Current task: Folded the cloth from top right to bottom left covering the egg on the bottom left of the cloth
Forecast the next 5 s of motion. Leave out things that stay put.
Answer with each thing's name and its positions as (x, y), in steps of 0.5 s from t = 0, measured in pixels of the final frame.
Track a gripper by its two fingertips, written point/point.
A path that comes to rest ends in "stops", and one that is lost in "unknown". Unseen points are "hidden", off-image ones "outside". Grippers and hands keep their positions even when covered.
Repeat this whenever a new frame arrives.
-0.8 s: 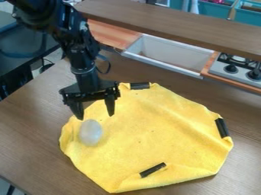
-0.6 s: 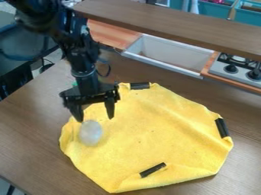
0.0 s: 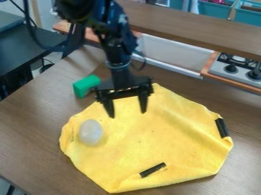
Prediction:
yellow cloth: (144, 137) (144, 137) (144, 137) (144, 137) (144, 137) (144, 137) (143, 137) (142, 137) (136, 138) (126, 141) (119, 139)
black robot gripper: (112, 118)/(144, 113) (152, 115)/(184, 109) (181, 118)/(212, 113) (200, 122)/(230, 118) (205, 129)/(235, 127) (212, 134)/(233, 134) (209, 128)/(224, 127) (204, 118)/(213, 117) (183, 114)/(189, 112) (140, 114)/(147, 112) (102, 113)/(108, 112)

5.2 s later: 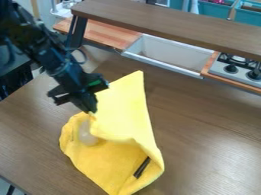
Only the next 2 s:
yellow cloth: (116, 137) (108, 136) (104, 136) (106, 136) (108, 137)
black robot gripper: (88, 114)/(95, 112) (71, 116)/(78, 115) (57, 125)/(65, 124) (48, 135)/(74, 130) (58, 119)/(90, 114)

